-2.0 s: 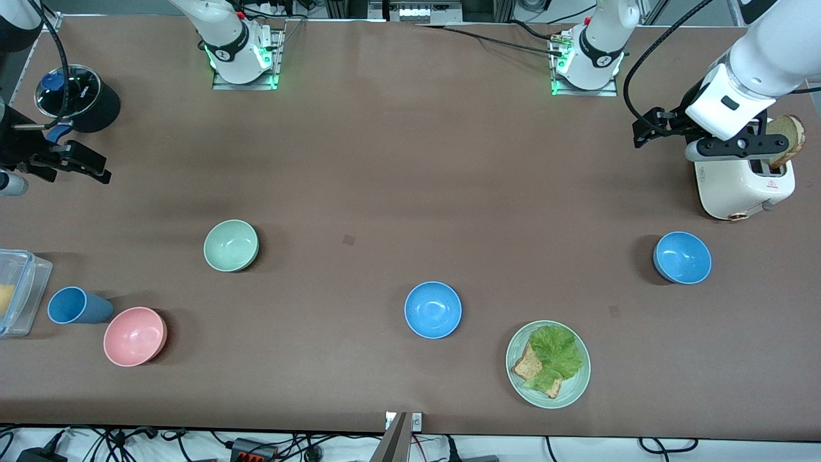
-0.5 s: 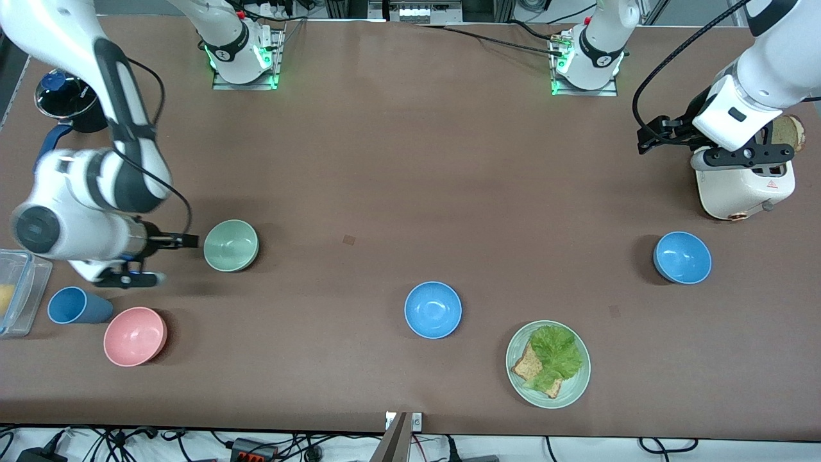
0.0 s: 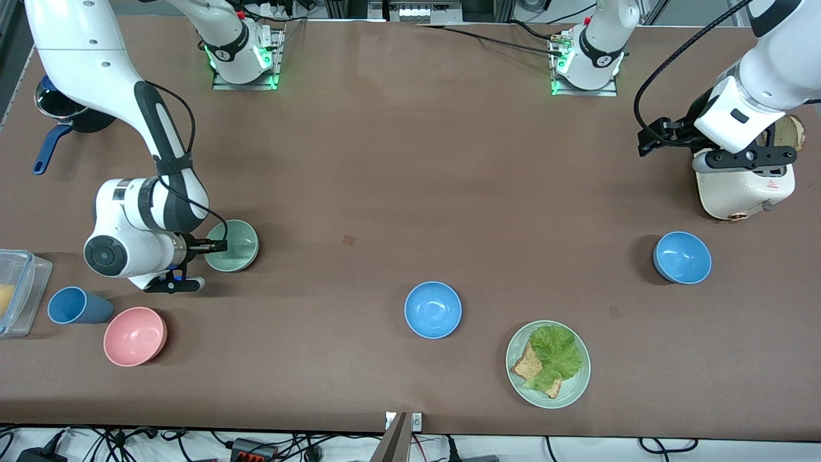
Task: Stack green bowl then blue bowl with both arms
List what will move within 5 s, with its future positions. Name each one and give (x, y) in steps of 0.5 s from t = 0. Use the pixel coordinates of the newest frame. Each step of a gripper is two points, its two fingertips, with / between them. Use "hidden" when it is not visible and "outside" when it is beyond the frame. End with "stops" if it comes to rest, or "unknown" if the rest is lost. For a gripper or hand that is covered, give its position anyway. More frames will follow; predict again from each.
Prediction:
green bowl: (231, 245) (235, 245) (303, 227) (371, 209) (414, 200) (418, 203) stops
robot's left gripper: (642, 152)/(689, 149) (641, 152)/(688, 150) (644, 154)/(691, 151) (648, 165)/(692, 161) (664, 172)/(706, 165) (672, 207)/(711, 201) (693, 232)/(731, 227) (691, 253)/(725, 250) (692, 257)/(723, 257) (691, 256)/(718, 258) (691, 256)/(709, 258)
robot's right gripper: (189, 245)/(221, 244) (209, 245)/(216, 245) (252, 246)/(254, 246) (358, 205)/(360, 205) (388, 201)/(389, 201) (394, 206)/(407, 206) (323, 221)/(362, 228) (183, 243)/(226, 253) (96, 232)/(143, 240) (32, 214)/(85, 215) (33, 198)/(86, 201)

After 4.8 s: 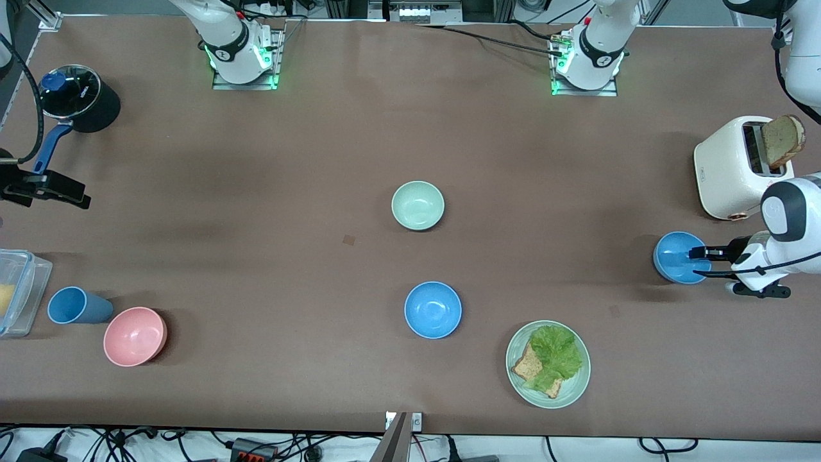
blue bowl: (682, 258) (674, 251) (666, 244) (648, 236) (563, 222) (469, 205) (425, 198) (422, 200) stops
robot's left gripper: (691, 255)/(714, 257) (694, 258)/(699, 258) (692, 258)/(694, 258) (674, 242)/(676, 243) (584, 224)/(586, 224) (477, 206)/(479, 206) (450, 206)/(451, 206) (445, 208)/(447, 209) (438, 203)/(440, 204) (435, 208)/(449, 212) (463, 220)/(485, 224)
robot's right gripper: (33, 201)/(86, 203) (28, 200)/(81, 202) (32, 197)/(85, 199) (46, 180)/(97, 182) stops

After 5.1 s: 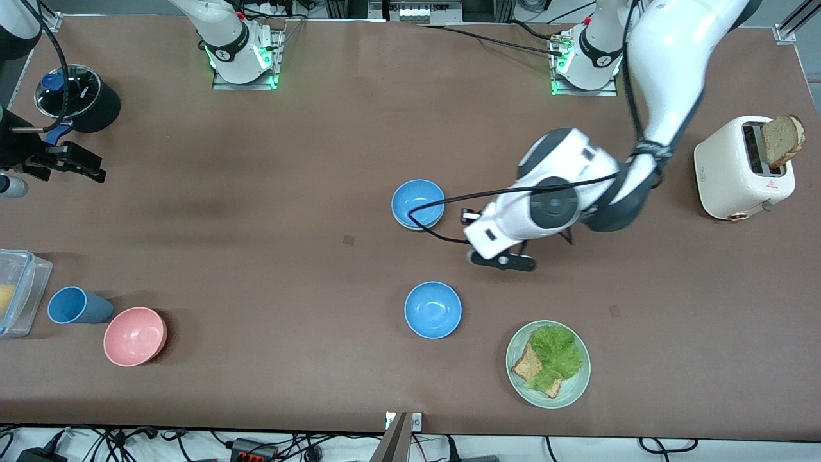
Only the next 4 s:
robot's left gripper: (470, 222)/(492, 225) (544, 236)/(581, 243) (602, 220)/(647, 227) (650, 186)/(700, 190) (662, 168)/(712, 169) (657, 165)/(707, 167) (635, 159)/(686, 164) (632, 186)/(679, 190) (647, 186)/(693, 188)

